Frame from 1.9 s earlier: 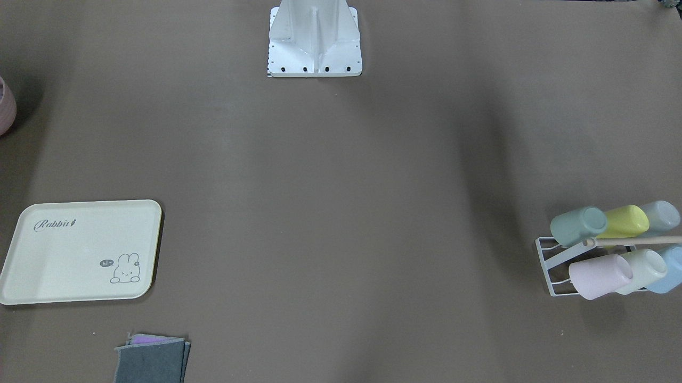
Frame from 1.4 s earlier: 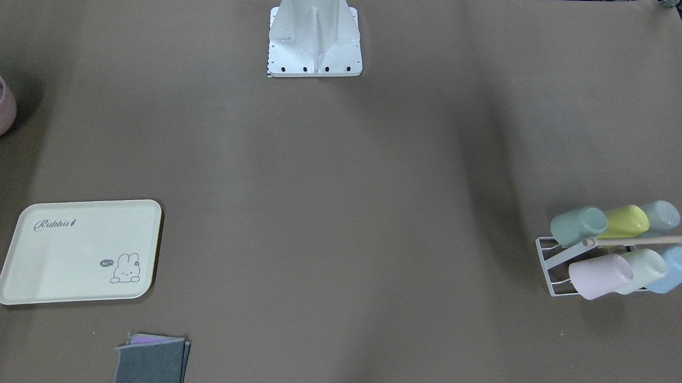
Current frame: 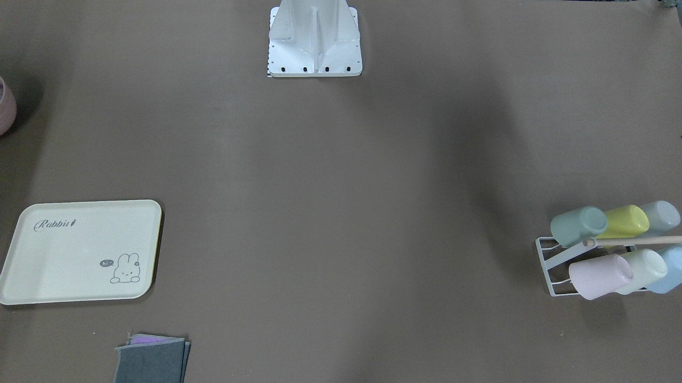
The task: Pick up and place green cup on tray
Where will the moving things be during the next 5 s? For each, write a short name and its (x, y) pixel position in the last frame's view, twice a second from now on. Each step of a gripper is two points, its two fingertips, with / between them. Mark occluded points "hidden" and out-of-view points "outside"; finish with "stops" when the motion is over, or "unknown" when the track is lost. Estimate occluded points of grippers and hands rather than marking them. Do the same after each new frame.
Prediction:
robot's left gripper: outside (662, 138)/(626, 144) (601, 137)/(563, 145) (565, 146)/(522, 147) (577, 160)/(534, 153) (550, 167)/(527, 156) (535, 180)/(538, 164) (540, 196)/(553, 178) (537, 210)/(558, 194) (546, 213)/(571, 198) (557, 216)/(582, 201)
robot's right gripper: outside outside outside outside outside (22, 211)/outside (35, 210)/outside (31, 215)/outside (24, 226)/outside stops

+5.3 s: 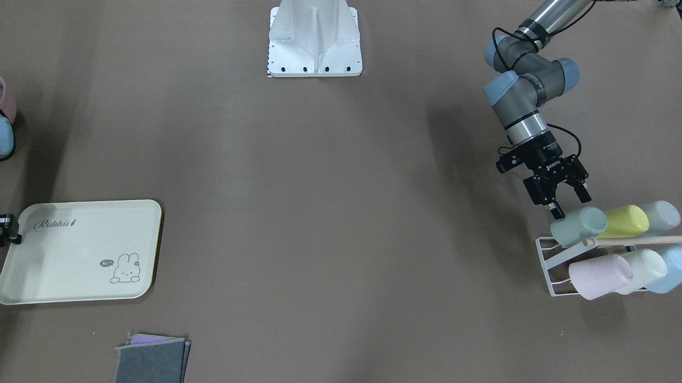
green cup: (579, 226) (579, 226) (580, 226) (580, 226) (581, 226) (580, 227) (580, 228) (580, 228) (581, 227) (582, 226) (590, 210)
white rabbit tray: (82, 251) (84, 248) (86, 247) (83, 256) (91, 247) (148, 230) (232, 210) (272, 201) (298, 197) (323, 193) (324, 194)
robot's left gripper: (561, 218)/(586, 202) (559, 224)/(584, 209) (565, 231)/(589, 215) (564, 240)/(589, 223) (572, 245)/(596, 229) (567, 251)/(592, 235) (565, 253)/(590, 237) (566, 253)/(589, 238) (562, 252)/(586, 240) (564, 248)/(591, 238) (574, 234)/(602, 225)
robot's right gripper: (19, 233)/outside (12, 236)/(8, 237) (14, 239)/(11, 240) (3, 239)/(1, 240) outside (58, 204)/(56, 204) (156, 187)/(154, 188) (228, 186)/(226, 187) (250, 178)/(248, 179) (256, 178)/(255, 179) (260, 179)/(257, 179)

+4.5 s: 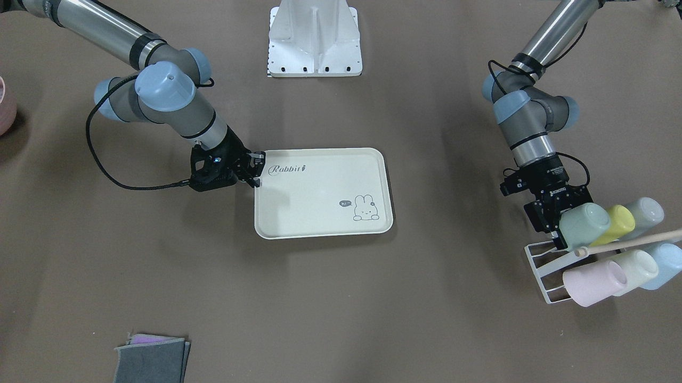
green cup: (582, 227) (590, 211) (598, 195) (607, 180) (620, 169) (623, 156) (601, 156) (568, 157) (513, 155) (479, 156) (446, 156)
robot's left gripper: (564, 248)/(590, 238) (574, 235)/(602, 225) (581, 216)/(611, 208) (580, 203)/(606, 200) (601, 184)/(610, 189) (624, 165)/(609, 176) (607, 167)/(579, 176) (580, 169)/(549, 175) (522, 170)/(492, 169) (483, 175)/(453, 168) (456, 173)/(426, 163)
robot's right gripper: (256, 178)/(255, 179) (260, 179)/(258, 179) (268, 177)/(243, 182) (236, 170)/(196, 174) (130, 153)/(84, 159) outside outside outside outside outside outside

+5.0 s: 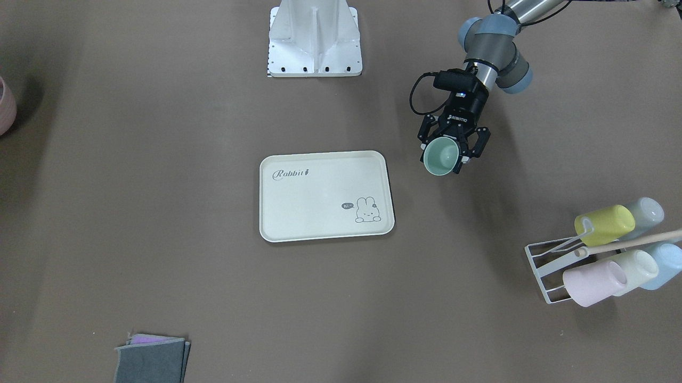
green cup: (443, 156) (410, 159) (386, 164) (367, 170) (355, 174) (345, 177) (342, 176) (342, 175) (341, 174) (337, 176) (333, 178)
robot's left gripper: (453, 172)/(424, 163) (417, 175)/(390, 164) (394, 181)/(369, 169) (378, 185)/(353, 173) (359, 192)/(334, 179) (354, 193)/(328, 180) (349, 189)/(323, 175) (346, 185)/(320, 170) (349, 189)/(323, 174) (342, 188)/(315, 172) (342, 187)/(311, 168)

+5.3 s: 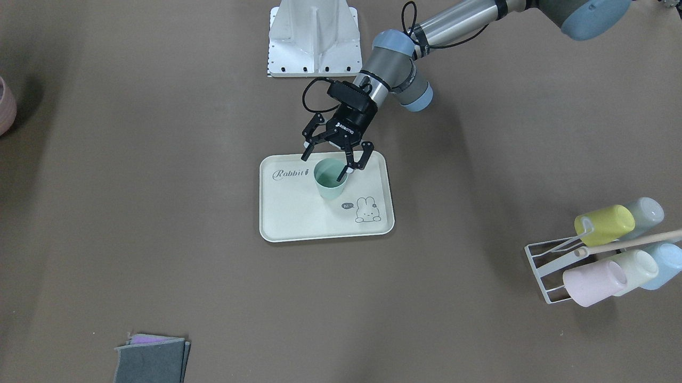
robot's left gripper: (337, 180)/(305, 160) (361, 163)/(323, 141) (446, 187)/(401, 165) (596, 212)/(539, 189) outside outside outside outside outside outside outside

